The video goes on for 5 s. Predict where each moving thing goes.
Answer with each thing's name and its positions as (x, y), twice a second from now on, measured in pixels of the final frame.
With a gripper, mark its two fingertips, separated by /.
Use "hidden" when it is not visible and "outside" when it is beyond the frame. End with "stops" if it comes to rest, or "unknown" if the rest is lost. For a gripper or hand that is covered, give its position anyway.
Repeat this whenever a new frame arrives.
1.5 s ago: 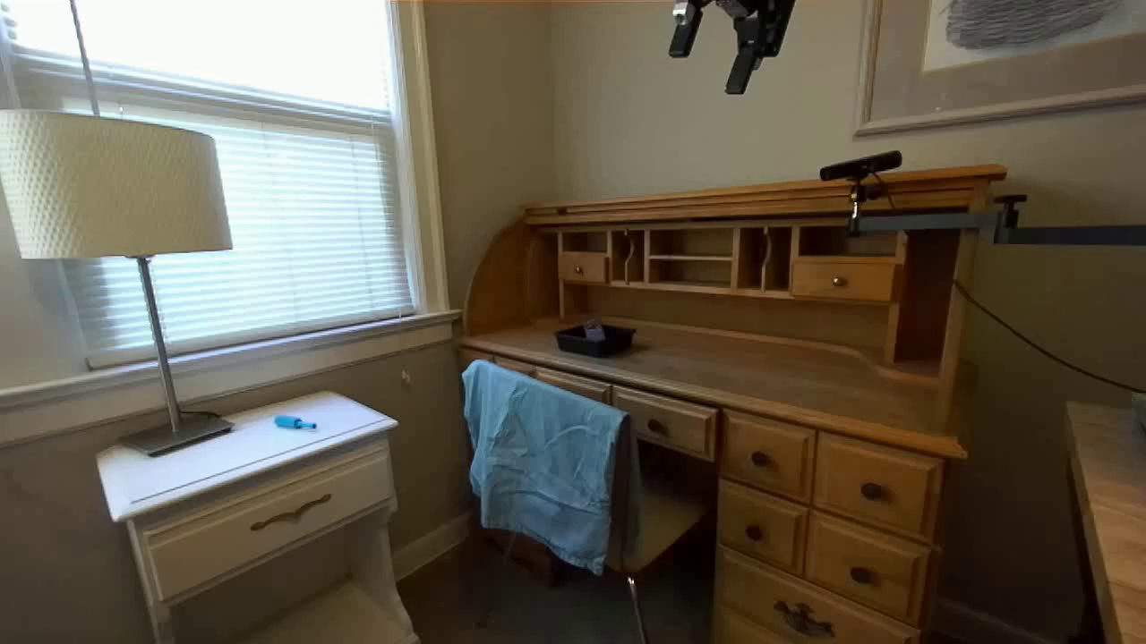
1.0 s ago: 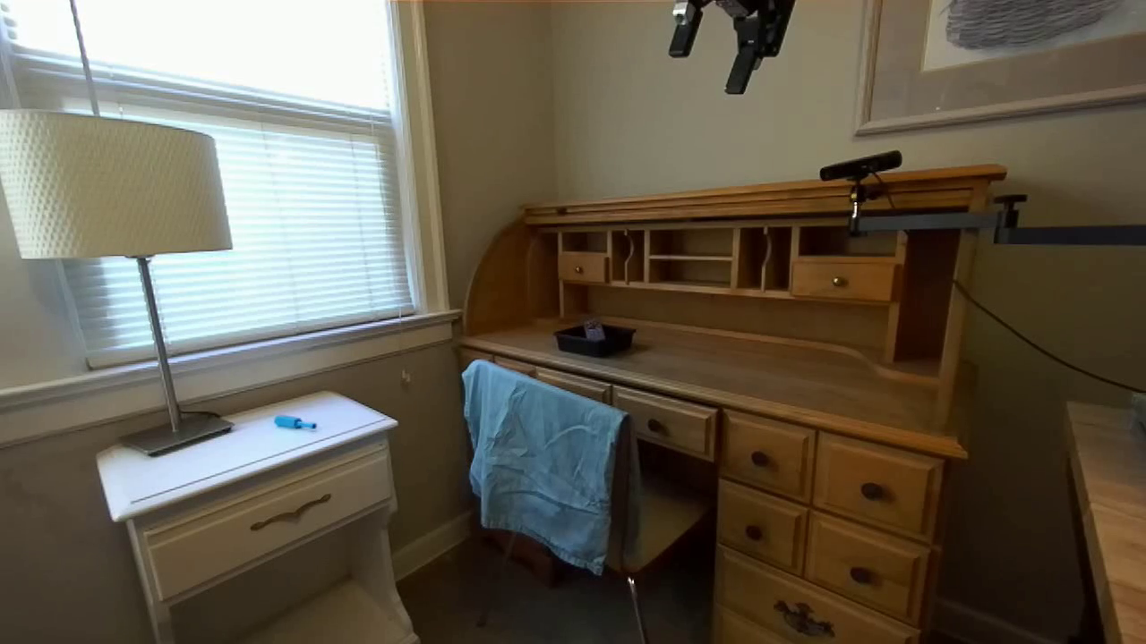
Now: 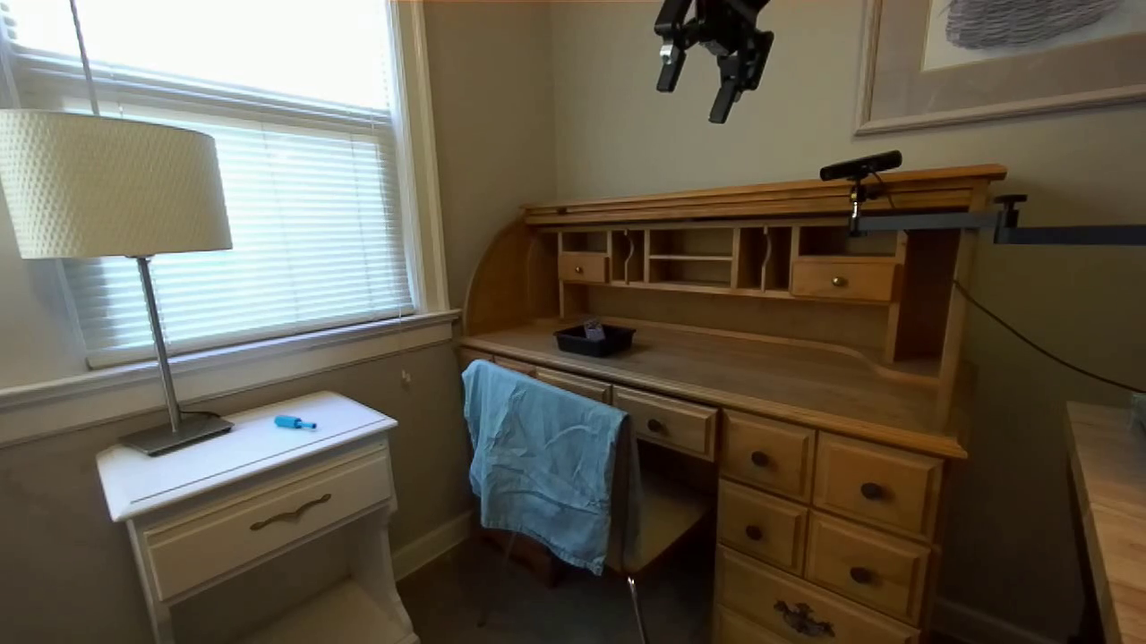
gripper: (713, 122)/(665, 95) (678, 169)/(640, 155) (658, 185)/(619, 174) (655, 219)/(612, 216) (633, 275)/(592, 281) (619, 300)/(577, 310) (616, 303)/(575, 313) (598, 329)/(563, 341) (573, 351)/(538, 364) (566, 362)/(532, 377) (566, 365)/(533, 381)

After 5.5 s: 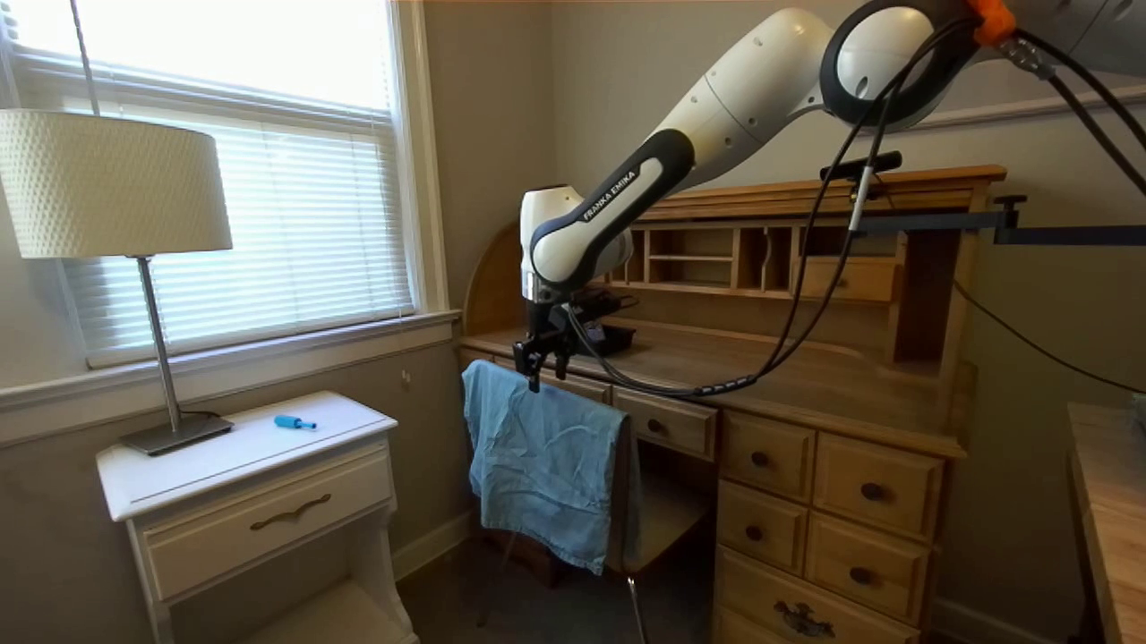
gripper: (561, 377)/(536, 389) (551, 384)/(544, 388) (550, 385)/(544, 387) (540, 368)/(535, 371) (521, 328)/(518, 330) (543, 344)/(522, 353) (565, 366)/(533, 383) (576, 378)/(544, 396) (575, 385)/(549, 401) (565, 394)/(556, 399) (562, 394)/(556, 398)

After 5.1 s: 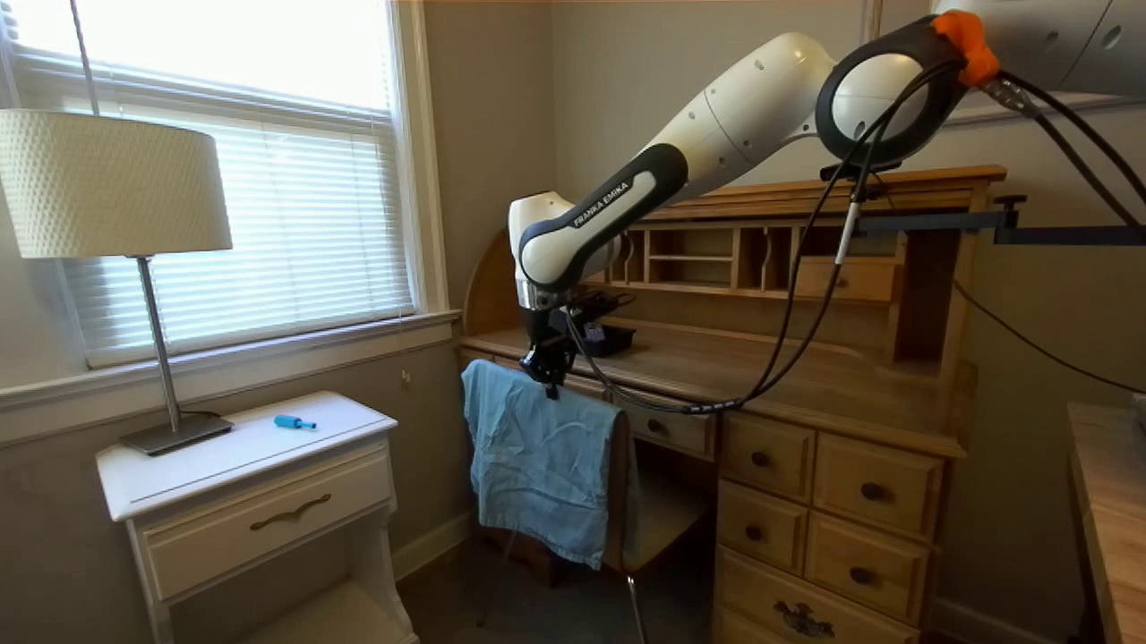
gripper: (560, 392)/(554, 395) (533, 357)/(533, 357) (526, 333)/(521, 335) (546, 347)/(523, 358) (562, 363)/(530, 381) (571, 382)/(540, 401) (571, 389)/(543, 408) (565, 398)/(551, 408) (562, 397)/(550, 405) stops

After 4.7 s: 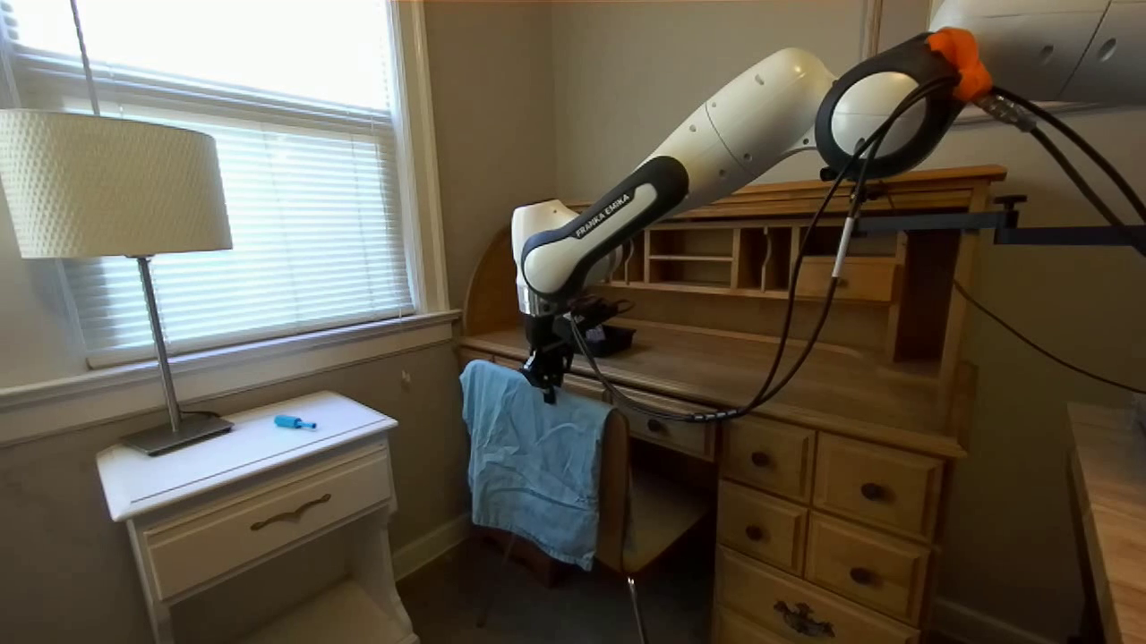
gripper: (557, 397)/(552, 401) (555, 391)/(546, 397) (553, 392)/(548, 395) (552, 392)/(547, 395) (548, 386)/(541, 391) (544, 384)/(539, 387) (544, 384)/(539, 387) (541, 381)/(536, 384) stops

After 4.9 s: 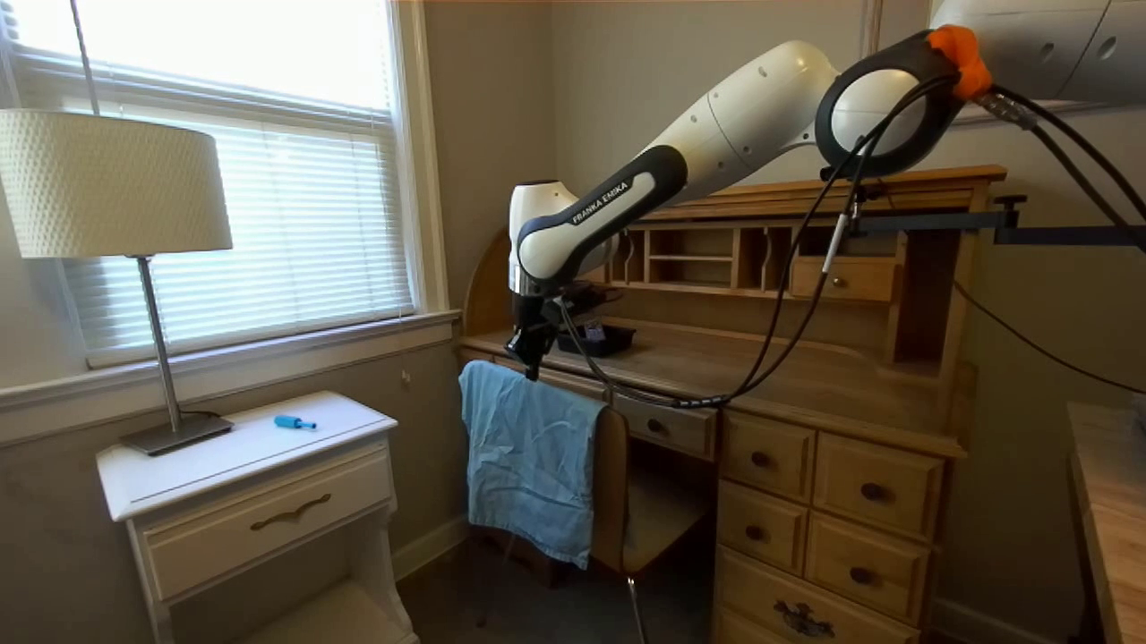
light blue cloth: (530, 458) (527, 455) (515, 430) (508, 385) (501, 341) (498, 317) (506, 305) (571, 272) (611, 258) (650, 259) (671, 282)
gripper: (534, 377)/(533, 377) (530, 372)/(529, 372) (513, 336)/(512, 336) (508, 287)/(507, 287) (507, 237)/(507, 237) (508, 209)/(508, 209) (524, 202)/(524, 202) (579, 168)/(578, 168) (614, 147)/(613, 147) (648, 146)/(647, 146) (668, 164)/(668, 164)

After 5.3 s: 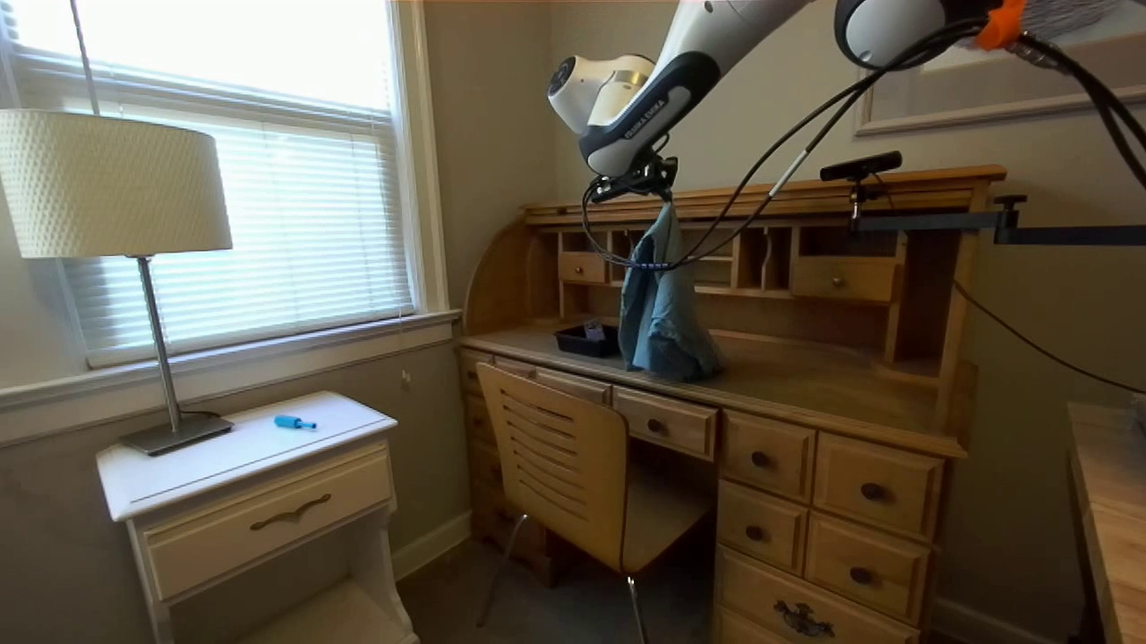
light blue cloth: (666, 310) (673, 326) (679, 333) (680, 338) (682, 340) (688, 342) stops
gripper: (669, 195)/(669, 195) (700, 219)/(699, 219) (721, 237)/(721, 237) (718, 239)/(718, 239) (703, 245)/(702, 245) (732, 261)/(732, 261) (736, 267)/(731, 268) (729, 260)/(705, 263) (684, 242)/(648, 246) (679, 244)/(643, 247) (665, 249)/(630, 251)

